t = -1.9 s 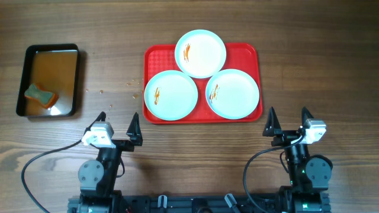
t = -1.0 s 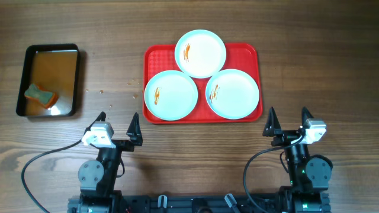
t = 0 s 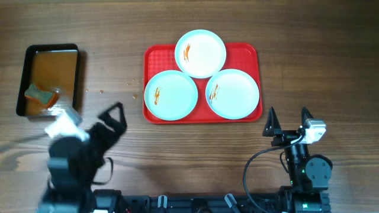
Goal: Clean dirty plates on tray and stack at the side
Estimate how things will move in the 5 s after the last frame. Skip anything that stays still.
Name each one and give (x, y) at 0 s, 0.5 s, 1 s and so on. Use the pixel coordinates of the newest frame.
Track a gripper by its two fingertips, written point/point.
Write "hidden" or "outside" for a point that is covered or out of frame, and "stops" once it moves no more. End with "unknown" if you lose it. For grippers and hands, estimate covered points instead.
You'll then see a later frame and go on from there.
orange and green sponge: (41, 96) hidden (43, 97) (44, 98) (43, 98) (43, 99) (45, 98) (49, 97) (51, 96) stops
robot's left gripper: (100, 123)/(119, 104) (61, 97)/(83, 72) (33, 104)/(44, 79) (29, 101)/(38, 78) (41, 97)/(41, 97) (31, 102)/(37, 87) (34, 105)/(44, 83) (47, 97)/(48, 95) (48, 102)/(53, 89) (53, 98)/(55, 94) (46, 98)/(50, 89)

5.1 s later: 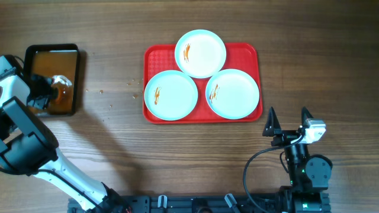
orange and green sponge: (52, 93) (51, 70) (49, 69) (48, 60) (44, 60) (40, 60) (40, 63) (36, 60) (32, 51) (28, 49) (9, 34)
robot's left gripper: (48, 94)/(48, 94) (46, 66)/(46, 66) (46, 74)/(46, 74) (44, 60)/(44, 60) (42, 60)/(42, 60) (41, 60)/(41, 60) (40, 61)/(40, 61) (39, 77)/(39, 76) (47, 72)/(47, 72) (12, 33)/(12, 33) (6, 34)/(7, 34)

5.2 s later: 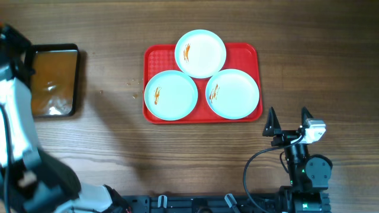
orange and green sponge: (1, 28) hidden hidden hidden (112, 37) (176, 91) (172, 96) stops
robot's left gripper: (7, 35)/(7, 35) (3, 33)/(3, 33) (10, 41)/(10, 41) (22, 44)/(22, 44) (132, 50)/(132, 50) (185, 94)/(185, 94) (167, 92)/(192, 93) (112, 91)/(145, 86) (114, 98)/(145, 90) stops
robot's right gripper: (271, 108)/(302, 107) (271, 108)/(302, 107) (271, 108)/(302, 107) (271, 108)/(302, 107) (271, 108)/(302, 107) (271, 108)/(302, 107) (271, 108)/(302, 107) (272, 108)/(302, 107) (266, 114)/(283, 100) (207, 88)/(229, 77) (182, 83)/(204, 81)

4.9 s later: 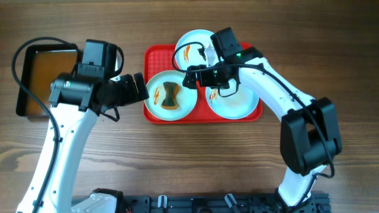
orange and green sponge: (171, 96) (171, 96) (171, 96) (171, 94) (172, 92) (170, 95) (170, 96) (167, 96) (164, 96) stops
robot's left gripper: (115, 99)/(145, 89) (119, 99)/(148, 90) (119, 97)/(149, 88) (119, 98)/(149, 89) (131, 95)/(155, 87) (153, 90)/(168, 88) (170, 96)/(176, 96) (172, 97)/(172, 97) (148, 100)/(148, 100) (167, 97)/(167, 97) (146, 97)/(146, 97)
robot's right gripper: (184, 84)/(207, 84) (186, 81)/(201, 80) (189, 86)/(200, 85) (193, 86)/(202, 86) (196, 86)/(196, 86) (193, 89)/(194, 89) stops

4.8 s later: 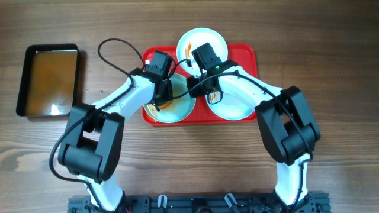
orange and green sponge: (164, 96) (159, 92) (164, 94) (164, 94) (166, 104) hidden hidden hidden (61, 88) (63, 88) (73, 83)
light blue plate: (169, 98) (168, 98) (168, 98) (168, 98) (168, 98) (169, 98) (169, 93) (169, 80) (169, 71) (183, 72) (261, 55)
robot's left gripper: (159, 96)/(159, 96) (152, 90)/(152, 90) (166, 92)/(166, 92) (145, 94)/(145, 94) (165, 103)/(165, 103) (143, 101)/(143, 101) (75, 78)/(75, 78) (53, 85)/(54, 85) (58, 88)/(58, 88) (60, 91)/(60, 90) (70, 83)/(70, 83)
robot's right gripper: (192, 90)/(193, 90) (190, 92)/(191, 92) (191, 91)/(191, 91) (191, 92)/(191, 91) (191, 92)/(191, 92) (190, 92)/(191, 92) (189, 80)/(189, 80) (197, 63)/(197, 63) (179, 57)/(179, 57) (179, 60)/(179, 60) (287, 49)/(288, 49)

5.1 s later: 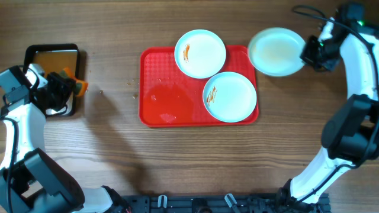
orange and green sponge: (75, 82) (83, 82) (107, 79) (113, 82) (125, 84) (140, 86) (143, 87) (146, 87) (161, 88) (169, 85) (169, 85)
light blue plate: (277, 52) (281, 71) stops
light blue plate: (200, 53) (200, 53) (200, 53) (200, 53) (179, 67) (171, 84) (170, 87) stops
robot's left gripper: (73, 82)/(73, 82) (83, 82)/(83, 82) (105, 79)/(105, 79) (111, 82)/(111, 82) (123, 83)/(123, 83) (142, 85)/(142, 85) (142, 87)/(142, 86) (145, 87)/(145, 87) (163, 89)/(163, 89) (170, 84)/(170, 84) (170, 88)/(170, 88)
robot's right gripper: (302, 60)/(303, 60) (294, 75)/(305, 83) (212, 53)/(238, 54) (214, 58)/(226, 59) (195, 76)/(195, 76) (189, 86)/(195, 86) (179, 75)/(197, 67) (192, 81)/(192, 80) (194, 90)/(195, 90) stops

